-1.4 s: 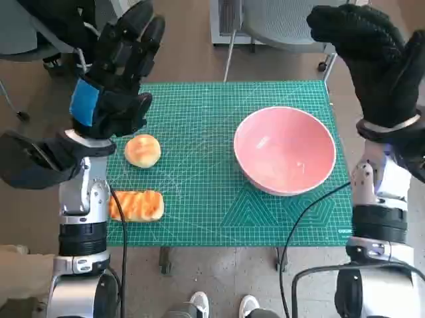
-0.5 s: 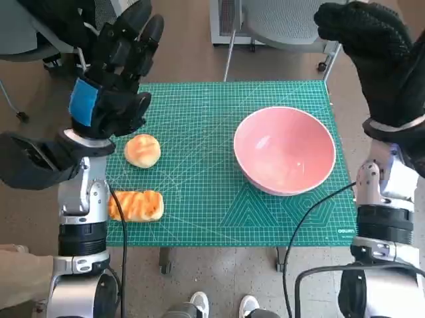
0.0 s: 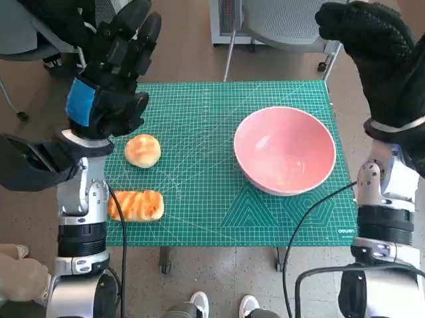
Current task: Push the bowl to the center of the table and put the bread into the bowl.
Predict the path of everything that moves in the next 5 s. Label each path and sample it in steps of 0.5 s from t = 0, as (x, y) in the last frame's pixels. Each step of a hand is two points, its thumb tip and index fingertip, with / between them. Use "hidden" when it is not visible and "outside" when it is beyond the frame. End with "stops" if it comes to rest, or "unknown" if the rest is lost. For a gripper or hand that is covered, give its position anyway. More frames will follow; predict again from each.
hand on the left: (145, 95)/(143, 1) (143, 97)/(141, 2) (142, 98)/(139, 4) (141, 99)/(137, 5) (139, 101)/(135, 10) (138, 103)/(134, 13) (138, 104)/(133, 14) (137, 105)/(132, 14) (137, 105)/(131, 15) stops
hand on the right: (424, 32)/(320, 13) (424, 37)/(324, 18) (424, 42)/(327, 24) (424, 48)/(331, 30) (420, 54)/(343, 41) (414, 58)/(348, 48) (405, 62)/(345, 56) (401, 66)/(344, 62) (399, 68)/(343, 66) stops

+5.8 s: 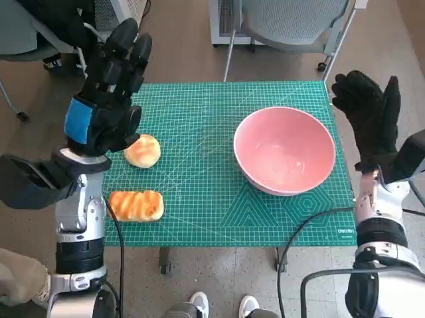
pink bowl: (285, 150) (285, 150) (285, 150) (285, 150) (284, 151) (281, 152) (279, 153) (278, 153) (274, 154) (268, 156) (258, 158)
hand on the left: (137, 109)/(133, 21) (137, 110)/(132, 23) (136, 111)/(131, 25) (135, 112)/(130, 28) (133, 113)/(128, 29) (130, 114)/(125, 30) (128, 115)/(122, 31) (125, 115)/(118, 31) (123, 116)/(117, 31) (123, 116)/(116, 32) (120, 115)/(112, 32)
hand on the right: (394, 78)/(340, 77) (392, 84)/(340, 84) (387, 89)/(338, 90) (382, 94)/(335, 97) (378, 99)/(333, 103) (373, 103)/(329, 106) (368, 107)/(326, 111) (363, 111)/(322, 115) (357, 113)/(316, 118) (348, 114)/(308, 119) (336, 113)/(297, 118)

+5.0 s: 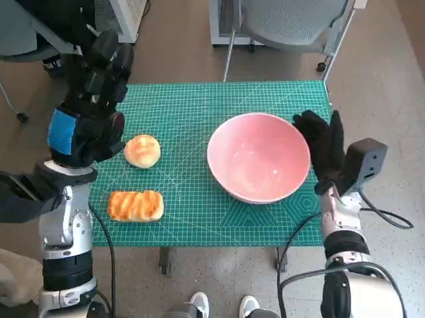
pink bowl: (258, 158) (253, 160) (247, 163) (242, 165) stops
hand on the left: (120, 115)/(112, 32) (118, 117)/(109, 34) (116, 118)/(107, 36) (114, 119)/(106, 38) (113, 120)/(104, 39) (110, 122)/(100, 41) (108, 124)/(96, 43) (106, 126)/(93, 46) (106, 128)/(92, 47) (108, 127)/(95, 48) (113, 125)/(100, 45)
hand on the right: (336, 113)/(297, 118) (328, 108)/(289, 113) (321, 102)/(282, 108) (313, 97)/(274, 104) (305, 91)/(265, 98) (299, 86)/(259, 94) (293, 84)/(253, 93) (288, 82)/(248, 92) (292, 76)/(250, 85) (307, 61)/(258, 68) (327, 51)/(266, 53)

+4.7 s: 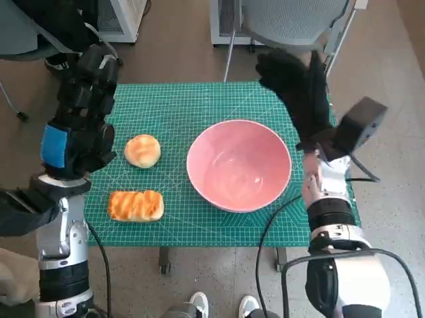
hand on the left: (110, 127)/(96, 48) (115, 124)/(102, 43) (120, 120)/(108, 37) (127, 119)/(117, 36) (135, 136)/(129, 52) (135, 182)/(144, 104) (135, 199)/(150, 126) (135, 217)/(156, 148) (136, 225)/(158, 161) (137, 227)/(157, 169) (138, 229)/(158, 177)
hand on the right: (315, 53)/(262, 58) (336, 50)/(270, 50) (357, 47)/(277, 41) (370, 48)/(283, 39) (373, 51)/(285, 40) (378, 50)/(288, 38) (380, 52)/(289, 40) (383, 54)/(291, 42) (385, 54)/(292, 43) stops

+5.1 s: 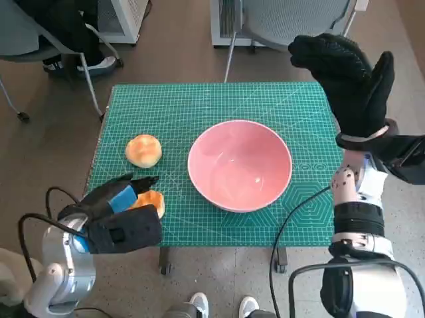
long ridged bread: (135, 206) (135, 206) (135, 203) (133, 202) (132, 201) (129, 189) (132, 167) (155, 141) (201, 130) (231, 130) (239, 139)
hand on the left: (138, 229)/(158, 179) (139, 228)/(156, 179) (139, 223)/(156, 182) (137, 220)/(156, 187) (135, 217)/(154, 187) (134, 207)/(153, 173) (139, 187)/(159, 146) (155, 160)/(182, 119) (199, 150)/(230, 112) (227, 149)/(260, 115) (236, 154)/(268, 124)
hand on the right: (388, 54)/(294, 43) (388, 55)/(293, 44) (390, 56)/(295, 45) (392, 56)/(296, 45) (390, 57)/(295, 46) (391, 56)/(295, 46) (393, 56)/(296, 45) (393, 57)/(297, 45) (396, 59)/(299, 46) (400, 65)/(304, 50) (407, 66)/(311, 49)

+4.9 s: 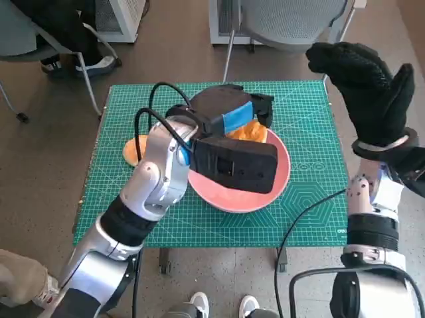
long ridged bread: (240, 134) (234, 158) (232, 183) (235, 176) (239, 170) (239, 168) stops
hand on the left: (236, 152)/(268, 123) (237, 166)/(267, 128) (241, 170)/(269, 115) (201, 162)/(227, 101) (160, 154)/(185, 87) (134, 149)/(153, 85) (141, 157)/(158, 95) (144, 164)/(160, 111) (148, 167)/(161, 120) (153, 170)/(162, 129) (150, 170)/(159, 133)
hand on the right: (407, 66)/(311, 50) (409, 66)/(312, 48) (405, 66)/(310, 50) (406, 65)/(310, 50) (406, 65)/(310, 50) (403, 64)/(308, 50) (401, 63)/(306, 50) (404, 63)/(308, 50) (407, 61)/(309, 48) (410, 59)/(311, 46) (414, 60)/(312, 47)

